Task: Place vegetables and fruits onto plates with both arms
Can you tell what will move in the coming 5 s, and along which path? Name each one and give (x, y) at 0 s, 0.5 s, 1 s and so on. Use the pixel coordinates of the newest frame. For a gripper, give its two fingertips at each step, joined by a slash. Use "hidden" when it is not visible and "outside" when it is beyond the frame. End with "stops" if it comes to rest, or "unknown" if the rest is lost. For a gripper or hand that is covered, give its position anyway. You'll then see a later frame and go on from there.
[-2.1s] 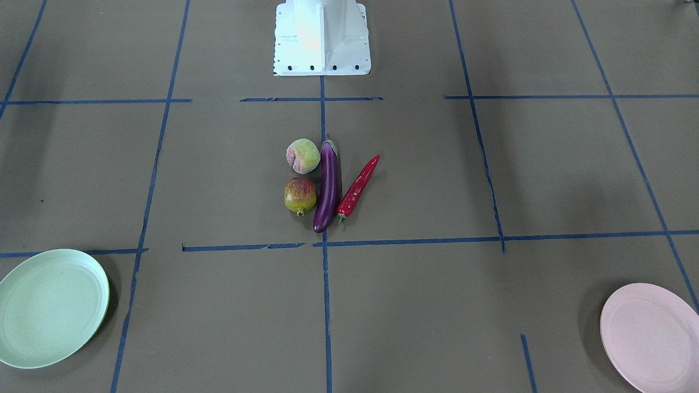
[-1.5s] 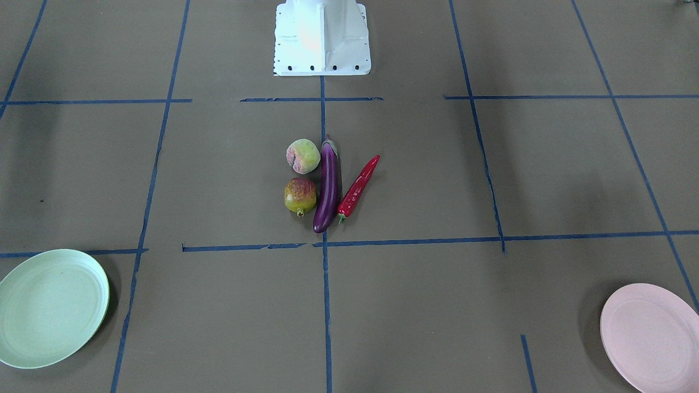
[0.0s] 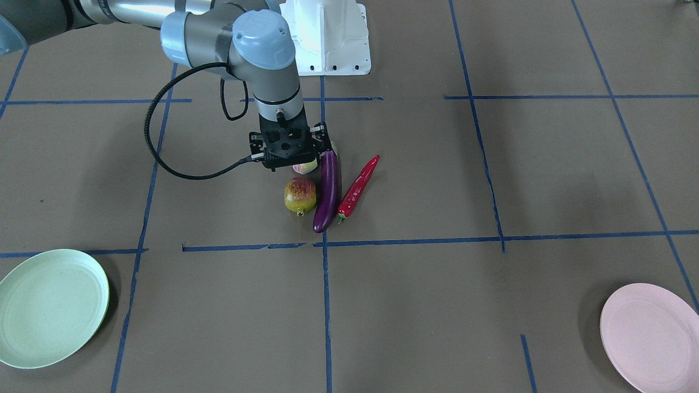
pale green-pink peach: (303, 156) (303, 156) (303, 156) (303, 156) (256, 173) (205, 191) (115, 241) (59, 277) (33, 291) (32, 286) (31, 281)
robot's right gripper: (317, 165)/(275, 171) (322, 157)/(283, 165) (322, 153)/(286, 161) (319, 155)/(286, 163) (301, 149)/(272, 154) (223, 185)/(188, 190) (108, 251)/(70, 261) (54, 294)/(18, 306) (41, 283)/(6, 293) (42, 277)/outside outside

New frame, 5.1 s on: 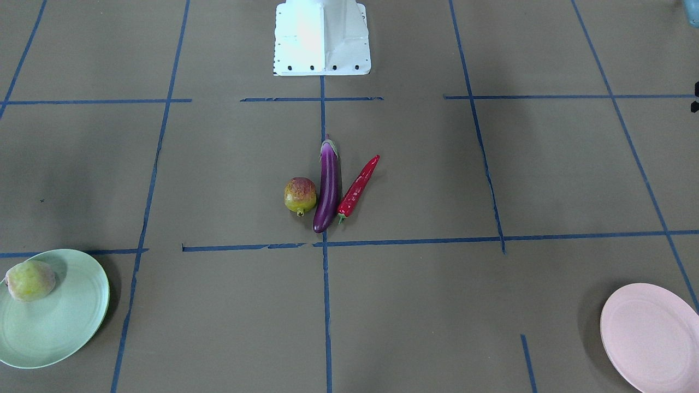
purple eggplant: (328, 186) (328, 186) (328, 186) (328, 186) (328, 186) (328, 186) (330, 191) (415, 232) (543, 292) (604, 314) (642, 322)
robot's left gripper: outside outside/(655, 136) (531, 151)/(488, 139) (402, 134)/(363, 130) (361, 152)/(325, 151) (350, 161)/(329, 161) (342, 162)/(331, 162) (382, 187)/(371, 189) (523, 252)/(511, 256) (644, 298)/(631, 300) (678, 300)/(664, 301)

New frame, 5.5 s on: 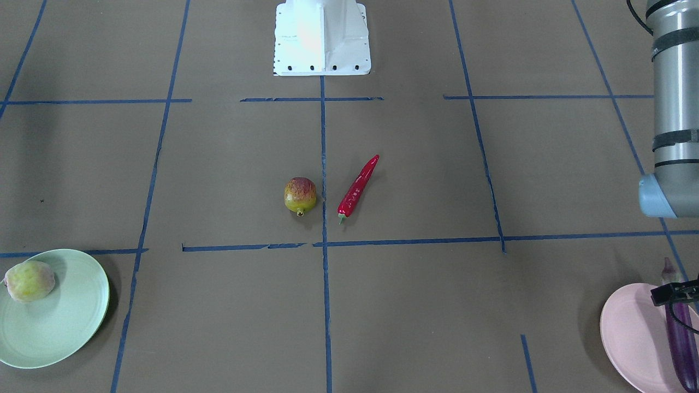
red-green pomegranate: (300, 195) (300, 195) (300, 195) (300, 195) (300, 195) (300, 195) (300, 195) (292, 209) (189, 245) (87, 281) (70, 295)
robot's left gripper: outside/(659, 300) (692, 294)/(646, 294) (684, 290)/(637, 287) (675, 285)/(629, 281) (669, 277)/(625, 274) (665, 273)/(622, 271) (665, 273)/(621, 271) (664, 272)/(621, 270) (661, 270)/(618, 268) stops
robot's right gripper: outside (3, 153)/outside (169, 168)/(119, 179) (284, 173)/(239, 178) (317, 185)/(275, 190) (320, 194)/(280, 199) (320, 196)/(283, 200) (313, 205)/(282, 209) (223, 249)/(185, 258) (95, 269)/(54, 287) (77, 286)/(37, 306)

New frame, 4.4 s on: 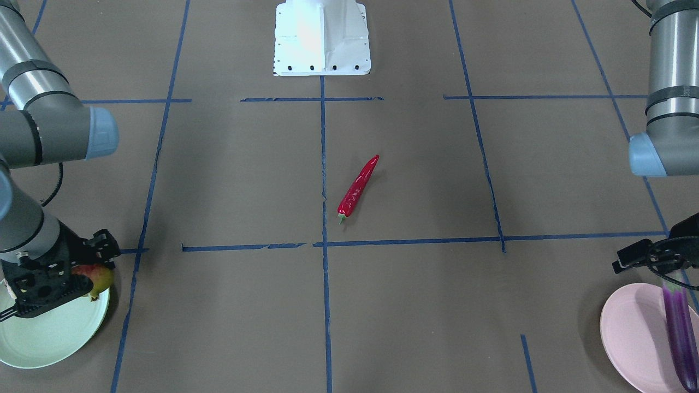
red-green pomegranate: (91, 278) (73, 293) (68, 296) (71, 292) stops
red chili pepper: (358, 189) (358, 189) (358, 189) (358, 189) (358, 189) (358, 189) (358, 188) (357, 186) (375, 197) (408, 217) (492, 249)
robot's left gripper: (660, 270)/(617, 268) (658, 269)/(615, 267) (641, 265)/(600, 261) (568, 251)/(529, 241) (472, 228)/(435, 217) (394, 204)/(360, 192) (363, 193)/(333, 182) (363, 196)/(337, 186) (356, 196)/(346, 192) (384, 216)/(372, 213) (513, 280)/(500, 281)
robot's right gripper: (108, 267)/(67, 284) (77, 285)/(38, 305) (73, 288)/(21, 307) outside outside outside outside stops

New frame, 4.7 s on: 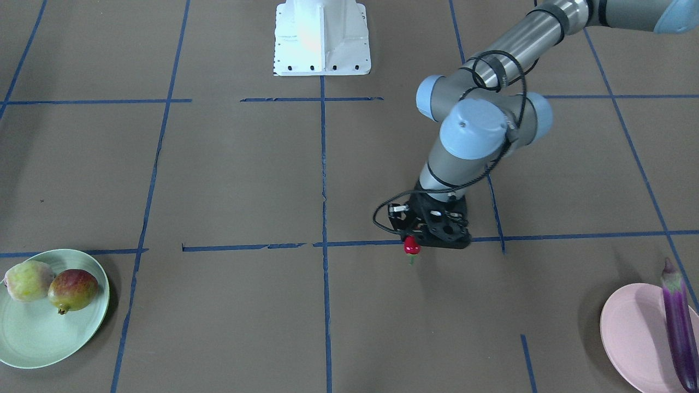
red chili pepper: (419, 225) (534, 262) (641, 298) (648, 305) (656, 313) stops
robot's left gripper: (424, 239)/(411, 238) (569, 297)/(554, 298) (648, 315)/(632, 316) (672, 318)/(628, 315) outside/(654, 296) outside/(649, 225) outside/(698, 144) outside outside outside outside

